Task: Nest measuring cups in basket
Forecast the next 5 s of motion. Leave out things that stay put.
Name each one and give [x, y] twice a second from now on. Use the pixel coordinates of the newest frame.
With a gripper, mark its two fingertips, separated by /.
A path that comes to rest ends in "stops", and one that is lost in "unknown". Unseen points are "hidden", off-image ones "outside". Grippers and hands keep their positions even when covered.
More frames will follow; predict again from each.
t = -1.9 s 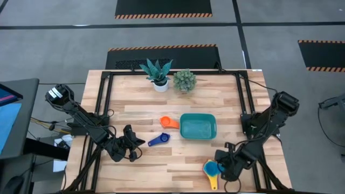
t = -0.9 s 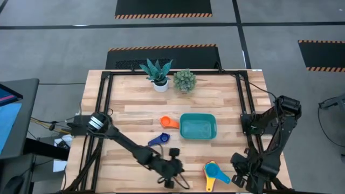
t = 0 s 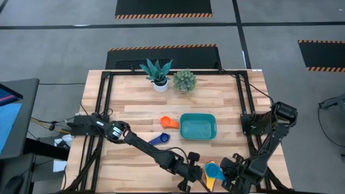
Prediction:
light blue measuring cup: [216, 172] [213, 173] [210, 172] [206, 172] stops
yellow measuring cup stack: [211, 174] [209, 174] [205, 174] [203, 173] stops
robot's left gripper: [198, 176]/[198, 176] [199, 177]/[199, 177] [198, 180]/[198, 180] [201, 182]/[201, 182] [199, 180]/[199, 180] [202, 181]/[202, 181] [187, 179]/[187, 179] [160, 145]/[160, 145] [160, 123]/[160, 123] [166, 119]/[166, 121] [164, 123]/[162, 127]
robot's right gripper: [224, 173]/[224, 172] [219, 175]/[219, 174] [215, 175]/[215, 175] [211, 174]/[211, 173] [215, 177]/[215, 177] [211, 179]/[211, 178] [218, 179]/[218, 179] [220, 168]/[220, 168] stops

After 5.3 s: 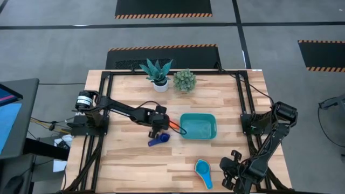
orange measuring cup: [169, 123] [168, 117] [192, 143] [203, 163] [208, 176] [205, 175] [206, 174] [207, 172] [208, 172] stops
robot's left gripper: [164, 122]/[162, 126] [156, 120]/[156, 120] [189, 150]/[189, 150] [199, 167]/[199, 167] [196, 171]/[196, 171] [197, 169]/[197, 169] [198, 169]/[197, 169] [198, 168]/[197, 168] [200, 170]/[197, 170] [202, 162]/[199, 163] [169, 146]/[166, 149]
robot's right gripper: [221, 169]/[222, 168] [221, 169]/[222, 168] [228, 158]/[228, 158] [230, 163]/[230, 163] [231, 164]/[231, 163] [231, 164]/[231, 163] [231, 164]/[231, 164] [232, 165]/[233, 165] [232, 165]/[233, 165] [233, 167]/[234, 167] [234, 170]/[234, 170]

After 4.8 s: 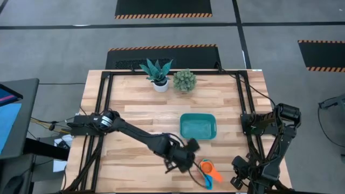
dark blue measuring cup: hidden hidden [161, 140] [165, 144] [172, 149] [181, 159] [187, 166] [188, 167] [191, 169] stops
robot's left gripper: [192, 155]/[189, 157] [158, 144]/[157, 146] [158, 126]/[157, 128] [161, 143]/[161, 143] [163, 142]/[163, 142] [178, 146]/[178, 146] [174, 155]/[174, 155] [184, 173]/[184, 173] [172, 155]/[172, 155] [154, 143]/[154, 143] [163, 151]/[163, 151]
robot's right gripper: [234, 169]/[234, 169] [233, 170]/[234, 170] [233, 170]/[233, 170] [233, 171]/[233, 171] [233, 171]/[233, 171] [233, 171]/[233, 171] [233, 171]/[233, 171] [234, 172]/[234, 172] [233, 164]/[233, 164] [223, 156]/[223, 155] [220, 172]/[220, 171]

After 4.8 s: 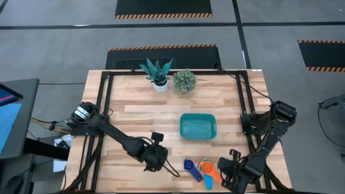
robot's left gripper: [163, 151]/[163, 151] [163, 151]/[163, 151] [164, 150]/[164, 150] [164, 150]/[164, 150] [160, 148]/[160, 148] [147, 148]/[147, 148] stops
robot's right gripper: [222, 168]/[222, 168] [218, 182]/[218, 181] [219, 179]/[219, 179] [215, 190]/[215, 189] outside [182, 171]/[182, 170] [187, 163]/[187, 163] [187, 175]/[187, 175] [189, 177]/[189, 172] [186, 177]/[186, 166] [187, 176]/[187, 166]

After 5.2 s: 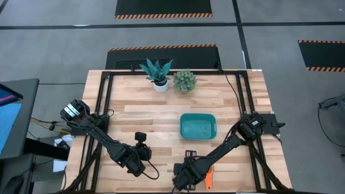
dark blue measuring cup: hidden hidden hidden hidden hidden [203, 172] hidden hidden [212, 172] stops
robot's right gripper: [187, 175]/[187, 165] [186, 175]/[187, 165] [185, 171]/[185, 169] [180, 170]/[180, 170] [187, 163]/[187, 163] [200, 176]/[200, 176] [204, 173]/[204, 173] [200, 168]/[200, 168] [211, 165]/[211, 165] [207, 163]/[207, 163] [206, 165]/[208, 164]

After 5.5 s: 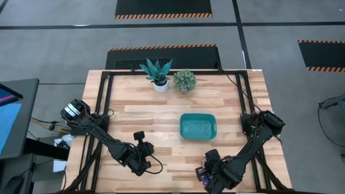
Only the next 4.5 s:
robot's left gripper: [153, 146]/[153, 146] [159, 151]/[159, 151] [188, 161]/[188, 161] [201, 174]/[201, 174] [201, 174]/[201, 174] [195, 170]/[195, 170] [191, 161]/[191, 161] [200, 175]/[200, 175] [192, 168]/[192, 168] [172, 149]/[172, 149]
robot's right gripper: [206, 165]/[209, 165] [214, 179]/[216, 177] [230, 181]/[231, 178] [227, 182]/[228, 180] [227, 183]/[228, 181] [227, 173]/[228, 171] [226, 165]/[228, 163] [232, 163]/[234, 162] [226, 172]/[228, 170] [213, 167]/[214, 164]

